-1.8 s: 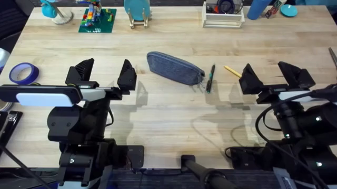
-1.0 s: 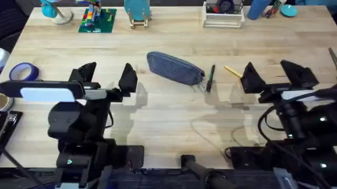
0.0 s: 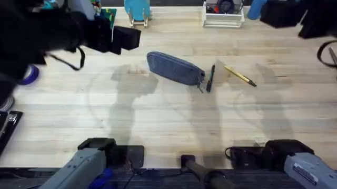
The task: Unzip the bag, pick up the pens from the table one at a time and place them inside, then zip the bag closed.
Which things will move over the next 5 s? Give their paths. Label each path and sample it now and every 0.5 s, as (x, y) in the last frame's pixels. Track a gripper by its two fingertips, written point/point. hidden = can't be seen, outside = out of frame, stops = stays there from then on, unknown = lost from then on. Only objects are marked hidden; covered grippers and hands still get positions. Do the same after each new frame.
robot's left gripper: (102, 23)/(133, 33) (121, 25)/(143, 40) (131, 22)/(142, 43) (141, 25)/(147, 46) (145, 36)/(150, 56) (149, 42)/(152, 61) (157, 45)/(158, 65) (157, 45)/(158, 65) (157, 51)/(158, 59) (158, 55)/(158, 55) (158, 55)/(158, 55)
robot's right gripper: (266, 5)/(302, 3) (261, 1)/outside (260, 6)/(294, 3) (260, 6)/(294, 3) (249, 16)/(280, 13) (248, 16)/(279, 14) (248, 16)/(279, 14) (248, 16)/(279, 14) (248, 16)/(279, 14) (248, 18)/(279, 15) (235, 39)/(260, 34)

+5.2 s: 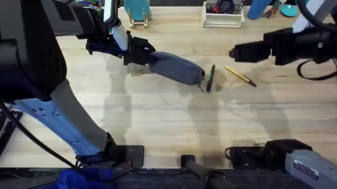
robot's right gripper: (232, 51)/(255, 46) (223, 70)/(244, 61) (223, 72)/(243, 59) (228, 66)/(241, 50) (232, 68)/(244, 47) (225, 73)/(236, 51) (221, 76)/(229, 54) (219, 79)/(227, 58) (208, 88)/(215, 64) (199, 90)/(204, 68) (198, 87)/(204, 65)

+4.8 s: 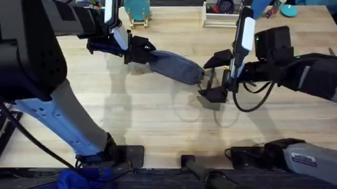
blue-grey zippered pencil pouch: (176, 67) (176, 67) (176, 67) (176, 67) (176, 67) (179, 67) (181, 65) (183, 63) (184, 62) (183, 65) (181, 68)
robot's right gripper: (199, 90)/(204, 68) (197, 85)/(204, 62) (194, 80)/(199, 67) (198, 72)/(198, 72) (198, 71)/(198, 71) (204, 69)/(204, 69) (205, 69)/(205, 69) (210, 61)/(210, 61) (214, 60)/(214, 60) (219, 54)/(219, 54) (223, 53)/(226, 49)

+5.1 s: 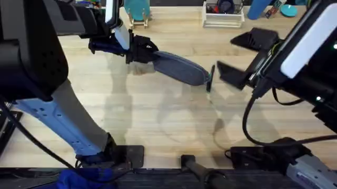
robot's right gripper: (219, 61)/(230, 43) (216, 76)/(236, 50) (216, 82)/(235, 58) (215, 81)/(234, 62) (210, 85)/(227, 67) (207, 86)/(223, 68) (203, 85)/(218, 69) (206, 81)/(214, 72) (206, 79)/(210, 75) (208, 77)/(208, 77) (208, 77)/(208, 77)

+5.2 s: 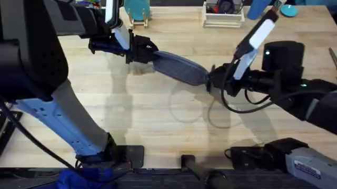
robot's right gripper: (209, 74)/(209, 74) (212, 65)/(212, 65) (215, 61)/(215, 61) (215, 60)/(217, 58) (207, 76)/(225, 55) (219, 89)/(239, 69) (217, 92)/(236, 73) (213, 88)/(233, 71) (213, 88)/(232, 72) (211, 85)/(230, 69) (208, 82)/(226, 67)

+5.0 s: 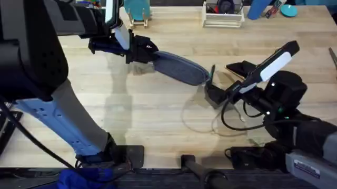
robot's right gripper: (208, 82)/(226, 67) (204, 82)/(221, 67) (202, 81)/(219, 65) (204, 78)/(217, 65) (208, 74)/(211, 71) (209, 72)/(209, 72) (209, 69)/(209, 69) (207, 63)/(207, 63) (200, 58)/(200, 58) (194, 53)/(194, 53) (183, 50)/(183, 50)

